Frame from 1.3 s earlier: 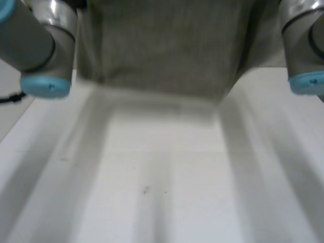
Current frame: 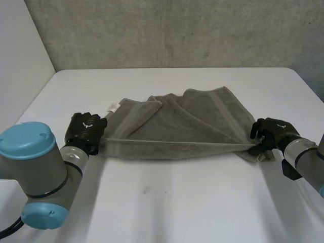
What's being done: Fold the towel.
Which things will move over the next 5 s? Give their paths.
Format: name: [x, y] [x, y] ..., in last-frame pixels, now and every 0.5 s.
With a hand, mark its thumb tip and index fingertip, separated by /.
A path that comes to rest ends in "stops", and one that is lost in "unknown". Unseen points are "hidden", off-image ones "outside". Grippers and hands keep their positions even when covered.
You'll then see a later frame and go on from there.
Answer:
gray towel: [185, 127] [181, 133] [182, 133] [184, 130] [185, 129] [185, 131] [184, 129] [180, 138] [180, 142] stops
left hand: [98, 147]/[105, 125] [95, 154]/[102, 130] [85, 149]/[91, 128] [73, 140]/[78, 124] [66, 135]/[70, 122] [66, 137]/[70, 125] [66, 139]/[71, 126] [67, 159]/[73, 145] [74, 150]/[80, 136] [83, 133]/[87, 118] [86, 130]/[90, 106]
right hand: [250, 151]/[252, 137] [251, 165]/[245, 137] [260, 170]/[249, 137] [269, 172]/[255, 136] [273, 172]/[258, 138] [268, 168]/[257, 143] [267, 152]/[261, 139] [280, 162]/[273, 150] [283, 155]/[274, 142] [281, 142]/[272, 128] [279, 140]/[269, 121]

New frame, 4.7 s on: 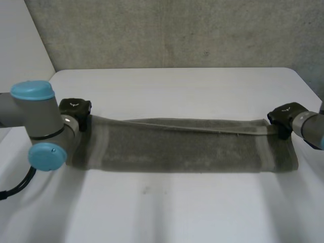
gray towel: [181, 145] [181, 143] [181, 141] [202, 144] [210, 146] [178, 146] [177, 147] [173, 147] [160, 147] stops
left hand: [86, 127]/[90, 111] [85, 132]/[91, 102] [85, 138]/[92, 92] [87, 143]/[93, 96] [89, 147]/[94, 100] [90, 149]/[96, 101] [99, 152]/[108, 105] [116, 153]/[124, 103] [107, 148]/[112, 97] [132, 148]/[135, 102] [141, 161]/[144, 120]
right hand: [281, 137]/[271, 122] [278, 143]/[268, 120] [275, 149]/[264, 117] outside outside [160, 145]/[145, 123] [195, 143]/[179, 102] [207, 137]/[195, 112] [151, 157]/[132, 123] [167, 149]/[157, 107] [180, 159]/[172, 123]

